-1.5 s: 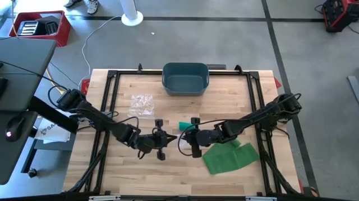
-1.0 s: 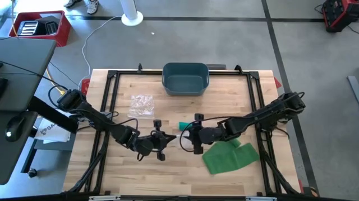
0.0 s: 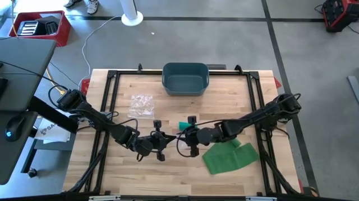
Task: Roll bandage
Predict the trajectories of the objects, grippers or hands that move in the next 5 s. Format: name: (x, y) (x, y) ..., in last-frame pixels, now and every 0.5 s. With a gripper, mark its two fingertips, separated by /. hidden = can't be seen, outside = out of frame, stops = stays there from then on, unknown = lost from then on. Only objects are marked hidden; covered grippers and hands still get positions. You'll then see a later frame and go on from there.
clear plastic zip bag: (183, 142) (180, 140) (177, 139) (176, 140) (176, 142) (176, 140) (179, 137) (182, 128) (182, 120) (182, 116) (180, 114)
robot's left gripper: (176, 136)/(176, 136) (175, 138)/(175, 138) (166, 136)/(166, 136) (166, 138)/(166, 138) (166, 138)/(166, 138) (166, 138)/(166, 138) (174, 115)/(176, 121) (181, 119)/(181, 125) (179, 114)/(180, 120) (174, 116)/(175, 122) (175, 110)/(176, 116)
robot's right gripper: (177, 138)/(177, 135) (180, 137)/(180, 136) (189, 138)/(189, 137) (190, 139)/(189, 136) (180, 138)/(181, 132) (180, 140)/(180, 138) (187, 121)/(187, 121) (183, 127)/(183, 127) (182, 125)/(182, 125) (183, 122)/(183, 122) (182, 113)/(182, 113)

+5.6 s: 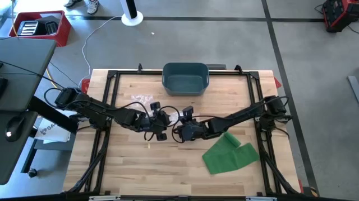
clear plastic zip bag: (176, 117) (174, 117) (172, 118) (172, 117) (172, 118) (173, 118) (172, 117) (171, 117) (167, 116) stops
robot's left gripper: (170, 115)/(171, 120) (169, 114)/(170, 118) (169, 114)/(170, 118) (170, 111)/(172, 116) (166, 112)/(167, 116) (165, 115)/(165, 115) (168, 117)/(168, 117) (166, 110)/(166, 110) (161, 112)/(161, 112) (156, 116)/(156, 116) (156, 117)/(156, 117)
robot's right gripper: (179, 118)/(179, 118) (178, 121)/(178, 121) (180, 113)/(180, 113) (180, 112)/(180, 112) (177, 118)/(177, 118) (177, 125)/(176, 119) (175, 126)/(174, 119) (176, 133)/(174, 125) (180, 134)/(178, 126) (190, 137)/(190, 129) (191, 137)/(192, 131)

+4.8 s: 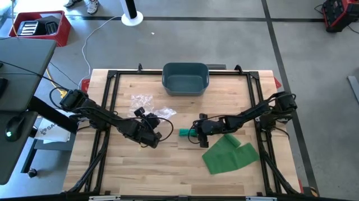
clear plastic zip bag: (165, 114) (169, 115) (174, 116) (177, 116) (177, 114) (178, 112) (178, 108) (178, 106) (178, 105) (177, 106) (180, 108)
rolled green bandage: (188, 133) (185, 130) (180, 124) (180, 121) (181, 120) (183, 117) (183, 111) (182, 108) (180, 107) (178, 109) (182, 111)
robot's left gripper: (156, 117)/(156, 117) (159, 118)/(159, 118) (168, 119)/(168, 119) (170, 117)/(170, 117) (172, 118)/(172, 118) (174, 117)/(174, 117) (175, 117)/(175, 117) (175, 117)/(175, 117) (175, 116)/(175, 116) (175, 115)/(175, 115) (172, 114)/(172, 114)
robot's right gripper: (192, 136)/(192, 130) (191, 136)/(191, 135) (184, 126)/(184, 126) (185, 128)/(185, 127) (186, 123)/(186, 123) (187, 121)/(187, 120) (181, 118)/(181, 118) (186, 110)/(187, 110) (187, 106)/(188, 106) (184, 110)/(184, 109) (188, 114)/(189, 114)

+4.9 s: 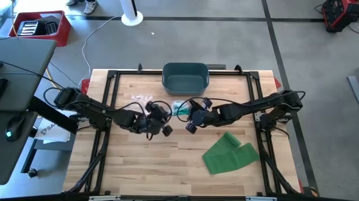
clear plastic zip bag: (180, 108) (181, 108) (177, 107) (174, 111) (176, 120) (179, 128) (179, 130) (178, 129) (180, 129) (180, 131) (181, 133)
rolled green bandage: (181, 111) (183, 109) (179, 108) (175, 112) (176, 121) (179, 128) (179, 130) (178, 129) (179, 130) (178, 132) (178, 134)
robot's left gripper: (171, 113)/(171, 113) (175, 115)/(175, 115) (176, 114)/(176, 114) (177, 121)/(177, 121) (173, 127)/(173, 127) (173, 131)/(173, 131) (176, 133)/(176, 133) (174, 132)/(174, 132) (178, 133)/(178, 133) (175, 130)/(175, 130) (173, 132)/(173, 132)
robot's right gripper: (188, 112)/(189, 112) (188, 111)/(188, 111) (179, 114)/(179, 114) (177, 114)/(178, 112) (176, 131)/(178, 124) (181, 134)/(181, 128) (176, 134)/(176, 134) (174, 133)/(174, 133) (181, 132)/(181, 132) (180, 132)/(180, 132) (198, 132)/(198, 127)

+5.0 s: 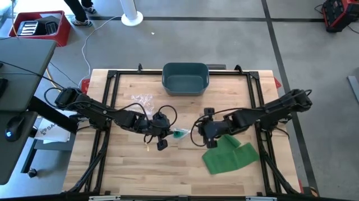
clear plastic zip bag: (181, 133) (181, 133) (185, 124) (186, 132) (188, 133) (188, 136) (188, 138) stops
rolled green bandage: (178, 134) (178, 134) (183, 124) (184, 132) (186, 133) (187, 136) (186, 139) stops
robot's left gripper: (173, 132)/(173, 132) (173, 132)/(173, 132) (171, 113)/(172, 117) (185, 122)/(184, 131) (190, 123)/(190, 131) (188, 132)/(188, 133) (187, 132)/(187, 133) (187, 133)/(187, 133) (187, 133)/(187, 133) (187, 133)/(187, 133) (186, 127)/(186, 129)
robot's right gripper: (198, 132)/(198, 127) (190, 131)/(190, 127) (194, 128)/(194, 128) (194, 128)/(194, 128) (194, 132)/(194, 132) (194, 132)/(194, 132) (194, 134)/(195, 130) (189, 135)/(189, 135) (189, 134)/(189, 132) (192, 137)/(192, 131) (192, 134)/(192, 133)

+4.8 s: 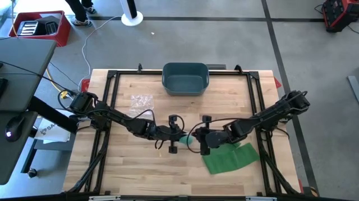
robot's left gripper: (187, 133)/(187, 133) (189, 129)/(188, 137) (191, 129)/(190, 135) (185, 129)/(185, 131) (173, 129)/(173, 130) (186, 130)/(185, 136) (185, 132)/(185, 133) (179, 130)/(179, 131) (168, 128)/(168, 130) (164, 127)/(164, 130) (180, 132)/(180, 140)

